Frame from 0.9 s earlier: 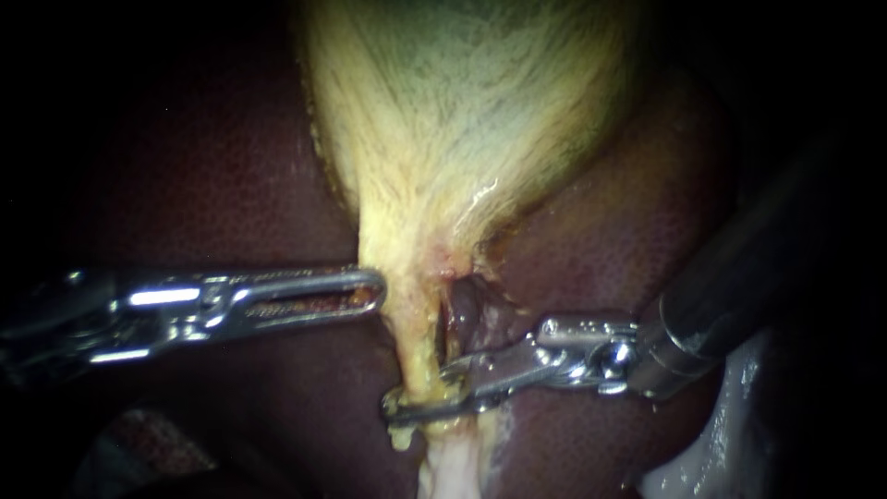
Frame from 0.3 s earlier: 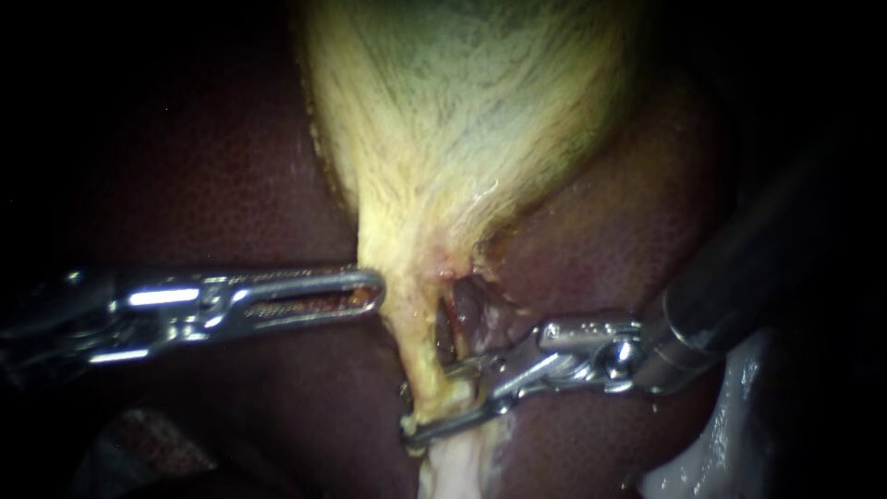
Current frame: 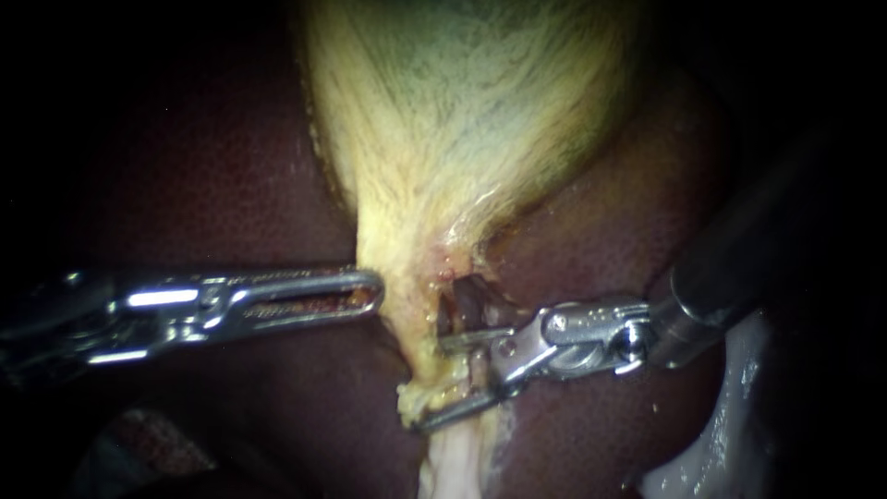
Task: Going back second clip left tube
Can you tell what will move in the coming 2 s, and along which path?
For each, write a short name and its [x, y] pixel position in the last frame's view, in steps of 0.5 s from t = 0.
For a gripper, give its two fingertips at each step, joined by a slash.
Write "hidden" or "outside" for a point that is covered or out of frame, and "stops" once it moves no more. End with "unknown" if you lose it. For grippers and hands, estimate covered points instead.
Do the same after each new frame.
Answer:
left gripper: [381, 284]/[380, 298] [380, 284]/[379, 298] [383, 281]/[382, 295] [399, 273]/[397, 287] [420, 272]/[419, 286]
right gripper: [414, 349]/[416, 427] [475, 331]/[482, 411] [528, 298]/[539, 382] [546, 281]/[558, 368] [545, 281]/[557, 369]

